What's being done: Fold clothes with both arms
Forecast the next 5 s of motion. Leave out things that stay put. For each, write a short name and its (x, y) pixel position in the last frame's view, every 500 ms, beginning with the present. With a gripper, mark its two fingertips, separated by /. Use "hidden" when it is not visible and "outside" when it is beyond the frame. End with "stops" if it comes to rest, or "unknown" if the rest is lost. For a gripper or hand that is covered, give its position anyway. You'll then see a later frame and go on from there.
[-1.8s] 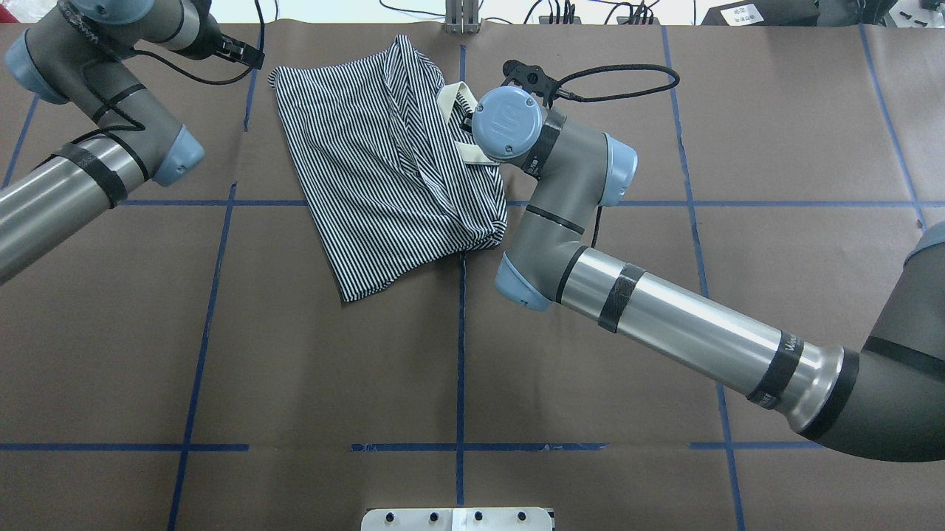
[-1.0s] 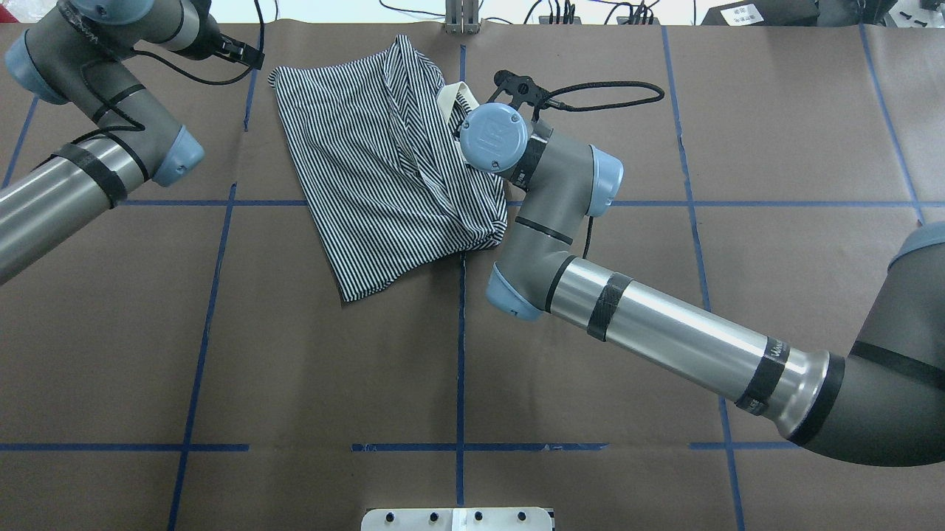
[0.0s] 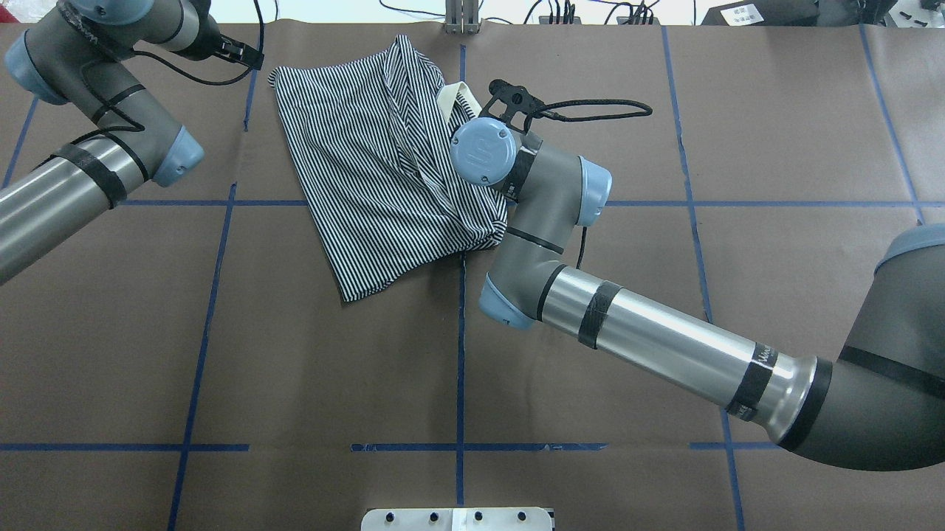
black-and-white striped shirt: (387, 170) (387, 170) (387, 170) (389, 171) (401, 176) (430, 191) (443, 198) stops
robot's right gripper: (483, 146)/(512, 161) (484, 148)/(508, 161) (487, 150)/(502, 158) (485, 149)/(488, 150) (503, 172)/(507, 174) (538, 209)/(542, 211) (544, 214)/(558, 219) (525, 224)/(578, 226) (503, 275)/(554, 255) (498, 289)/(534, 265) (497, 289)/(528, 268)

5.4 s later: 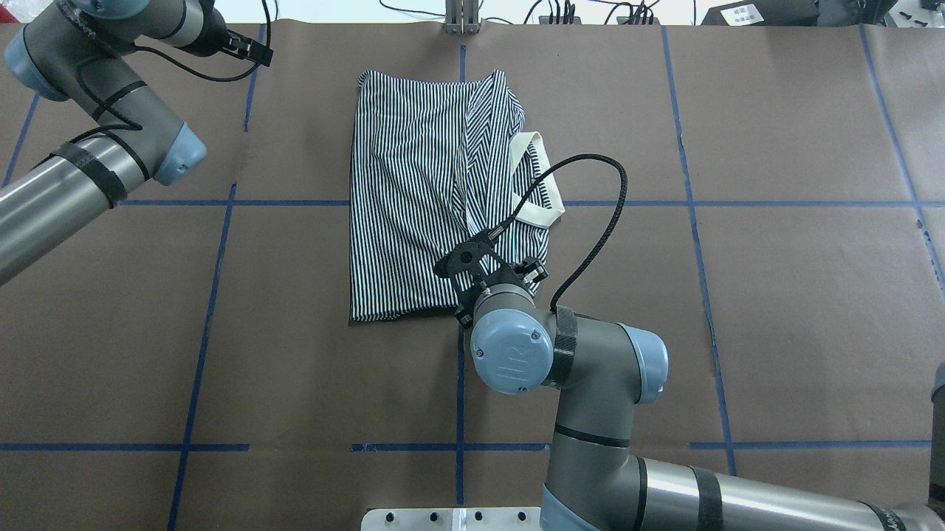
robot's right gripper: (486, 288)/(516, 268) (482, 291)/(510, 271) (488, 293)/(515, 274) (493, 290)/(512, 276) (501, 283)/(507, 278) (508, 275)/(508, 275) (558, 279)/(558, 278) (570, 293)/(572, 292) (552, 274)/(588, 262) (527, 259)/(578, 249) (524, 260)/(554, 258)

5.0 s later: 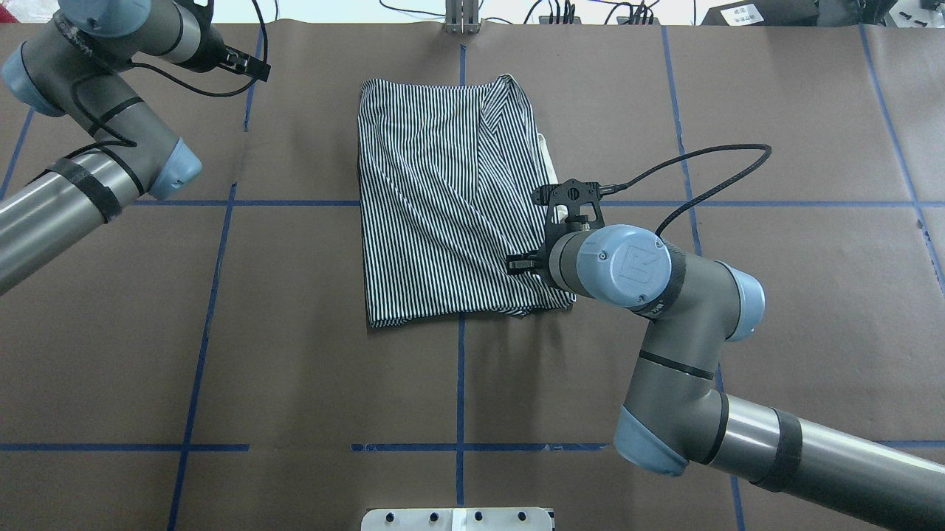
robot's left gripper: (219, 58)/(265, 76) (219, 59)/(265, 77) (220, 61)/(266, 78) (220, 62)/(266, 79) (220, 62)/(266, 80) (220, 63)/(266, 80) (218, 64)/(264, 81) (219, 64)/(265, 81) (221, 62)/(267, 79) (253, 90)/(298, 102) (306, 177)/(352, 171)
robot's right gripper: (524, 260)/(554, 258) (527, 267)/(556, 265) (534, 271)/(566, 269) (539, 271)/(560, 270) (542, 270)/(556, 270) (550, 270)/(550, 270) (554, 275)/(554, 275) (561, 295)/(561, 295) (553, 298)/(576, 300) (535, 273)/(592, 278) (553, 238)/(607, 253)

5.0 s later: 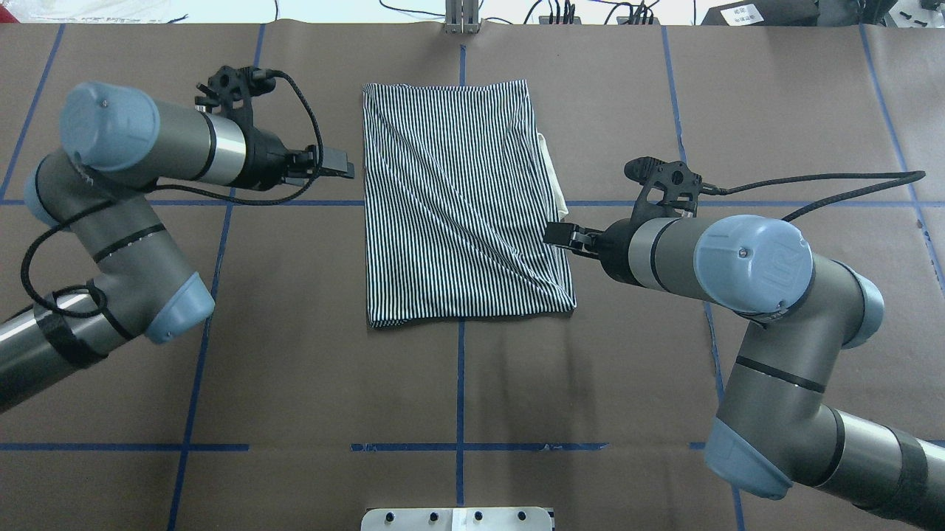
robot's left gripper: (305, 175)/(351, 169) (362, 278)/(397, 261) (365, 305)/(391, 288) (363, 315)/(390, 299) (370, 324)/(396, 309) (372, 323)/(398, 309) (374, 320)/(399, 304) (370, 319)/(395, 303) (372, 318)/(393, 305) (382, 312)/(383, 311) (383, 310)/(384, 309)

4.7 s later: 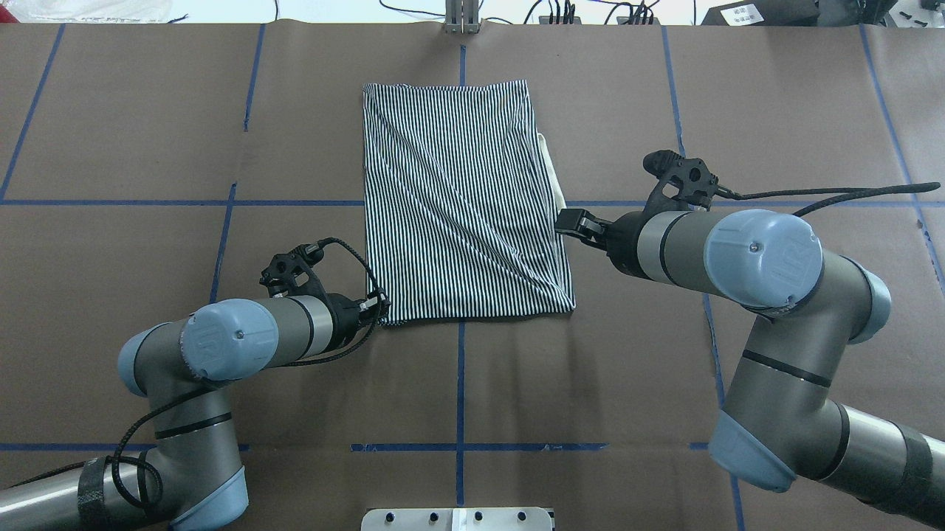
black-and-white striped shirt: (461, 205) (461, 205) (461, 205) (461, 205) (461, 205) (461, 205) (461, 205) (461, 207) (461, 229) (460, 255) (458, 291)
robot's left gripper: (382, 311)/(383, 311) (383, 308)/(384, 307) (385, 308)/(386, 307) (387, 307)/(388, 306) (387, 307)/(388, 306) (386, 307)/(388, 307) (386, 307)/(387, 307) (387, 307)/(388, 307) (388, 306)/(389, 305) (371, 320)/(372, 320) (352, 333)/(354, 332)
robot's right gripper: (564, 226)/(610, 248) (557, 247)/(597, 273) (543, 271)/(578, 301) (533, 280)/(564, 309) (523, 277)/(553, 305) (521, 281)/(551, 308) (522, 284)/(548, 307) (532, 294)/(533, 295) (525, 289)/(527, 290) (530, 326)/(532, 327) (541, 354)/(543, 356)

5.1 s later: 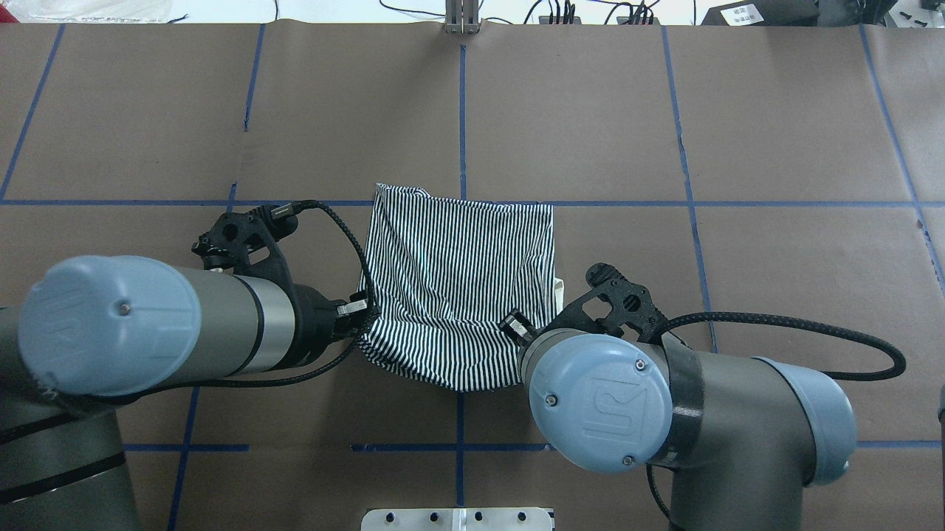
black-and-white striped shirt: (459, 289) (459, 269) (459, 265) stops
robot's left gripper: (360, 323)/(362, 322) (378, 236)/(380, 235) (386, 195)/(388, 194) (388, 193)/(390, 193) (385, 196)/(386, 196) (383, 197)/(385, 197) (382, 197)/(384, 196) (380, 191)/(382, 190) (333, 159)/(376, 158) (312, 148)/(365, 150) (314, 146)/(367, 148)
robot's right gripper: (541, 349)/(543, 350) (538, 288)/(539, 289) (519, 239)/(520, 241) (515, 217)/(517, 219) (519, 216)/(520, 217) (521, 217)/(522, 219) (523, 217)/(524, 218) (525, 215)/(528, 217) (492, 209)/(531, 224) (442, 256)/(498, 259) (440, 266)/(494, 266)

